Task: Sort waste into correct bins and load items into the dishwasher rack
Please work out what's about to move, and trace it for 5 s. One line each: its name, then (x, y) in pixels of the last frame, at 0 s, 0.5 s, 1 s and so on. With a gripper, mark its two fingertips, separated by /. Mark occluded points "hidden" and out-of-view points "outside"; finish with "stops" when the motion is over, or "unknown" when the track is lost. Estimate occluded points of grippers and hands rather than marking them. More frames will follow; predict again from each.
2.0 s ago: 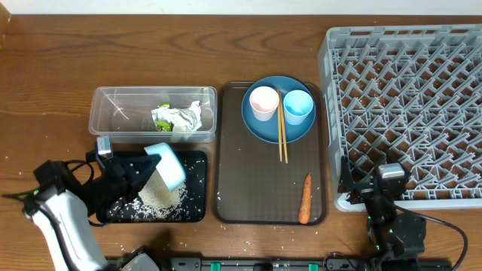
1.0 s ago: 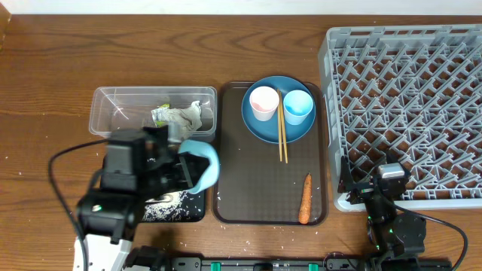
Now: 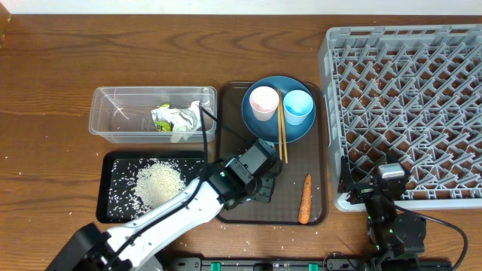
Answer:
robot's left gripper: (264, 183)/(264, 183) (258, 178)/(272, 182) (272, 181)/(287, 187) (299, 197)/(313, 205) (299, 195)/(313, 203) (300, 197)/(313, 205) (303, 199)/(310, 203) (307, 195)/(314, 198) (272, 189)/(280, 192) (198, 182)/(206, 182) (179, 187)/(186, 186)

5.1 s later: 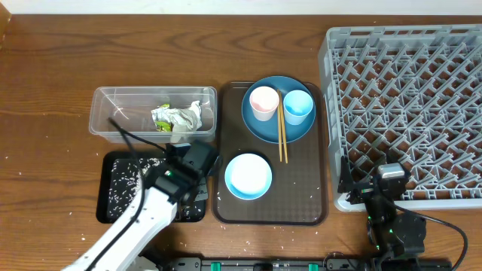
wooden chopstick: (279, 126) (279, 126) (279, 126) (279, 126) (279, 126) (279, 126) (279, 126) (279, 126) (279, 126) (281, 115) (281, 117)
robot's left gripper: (180, 188)/(187, 187) (182, 190)/(192, 189) (184, 179)/(201, 177) (202, 154)/(220, 153) (194, 132)/(211, 128) (160, 118)/(188, 104) stops
robot's right gripper: (343, 158)/(384, 152) (343, 158)/(384, 152) (343, 158)/(384, 152) (343, 158)/(384, 152) (342, 157)/(383, 150) (346, 147)/(389, 137) (308, 108)/(339, 100) (276, 129)/(291, 130) (269, 145)/(280, 144) (273, 153)/(284, 152) (276, 153)/(282, 153)

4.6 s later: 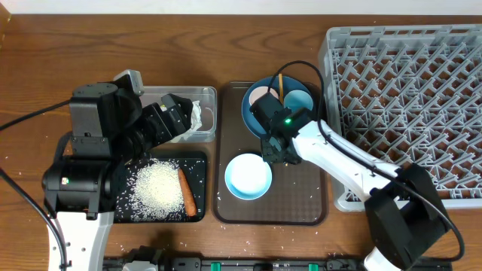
wooden chopstick: (281, 113) (281, 118) (280, 123) (289, 101) (343, 73) (368, 73) (355, 86) (348, 96) (344, 104) (343, 108) hidden
robot's right gripper: (274, 154)/(284, 153) (277, 152)/(282, 152) (280, 152)/(280, 152) (284, 131)/(284, 131) (355, 103)/(355, 103) (371, 107)/(371, 107) (358, 115)/(358, 115) (354, 122)/(354, 122) (349, 131)/(349, 131) (344, 131)/(352, 130) (343, 131)/(352, 131)

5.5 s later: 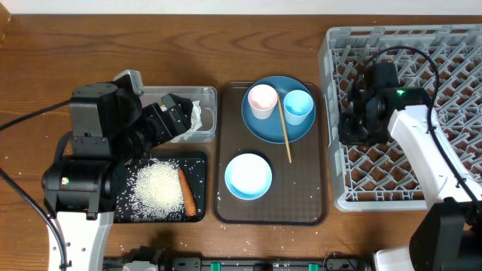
wooden chopstick: (284, 127) (284, 127) (284, 127) (284, 127) (285, 128) (285, 129) (280, 108) (309, 95) (345, 94) (356, 98) (354, 101)
robot's right gripper: (340, 138)/(348, 139) (320, 132)/(330, 132) (275, 139)/(299, 135) (282, 138)/(293, 137) (285, 148)/(293, 147) (289, 149)/(289, 149) (285, 133)/(285, 133) (303, 116)/(303, 116) (358, 118)/(358, 118) (358, 121)/(358, 121) (357, 124)/(357, 124)

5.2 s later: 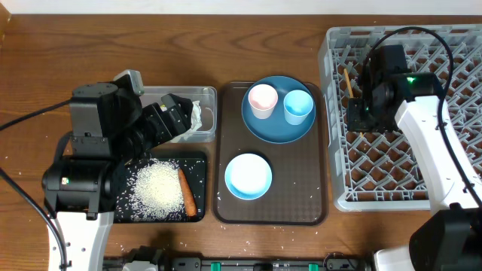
wooden chopstick: (353, 102) (346, 126) (344, 130) (344, 130) hidden (344, 130) stops
robot's left gripper: (158, 118)/(190, 103) (158, 118)/(190, 103) (158, 118)/(190, 103) (158, 118)/(190, 103) (158, 118)/(190, 103) (158, 118)/(190, 103) (119, 113)/(153, 91) (113, 121)/(147, 98) stops
robot's right gripper: (357, 124)/(357, 124) (353, 123)/(361, 124) (343, 124)/(354, 125) (311, 127)/(319, 127) (265, 146)/(273, 144) (233, 172)/(242, 167) (229, 186)/(238, 181) (230, 192)/(238, 188) (229, 193)/(237, 188) (220, 194)/(228, 189) (224, 193)/(232, 188)

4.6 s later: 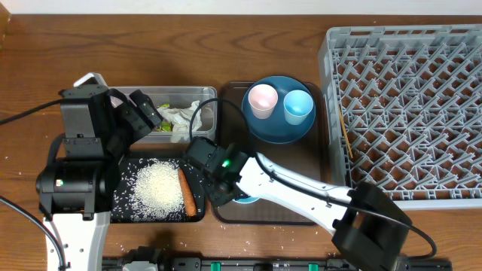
light blue bowl: (244, 180) (244, 180) (244, 180) (244, 180) (252, 162) (293, 123) (354, 78) (360, 65) (353, 59) (346, 53) (359, 53)
robot's right gripper: (219, 195)/(227, 190) (224, 192)/(232, 188) (222, 194)/(229, 189) (226, 196)/(230, 194) (230, 178)/(230, 178) (270, 119)/(270, 119) (353, 75)/(353, 75) (363, 42)/(363, 42) (353, 46)/(353, 46) (350, 52)/(350, 52) (372, 60)/(372, 60)

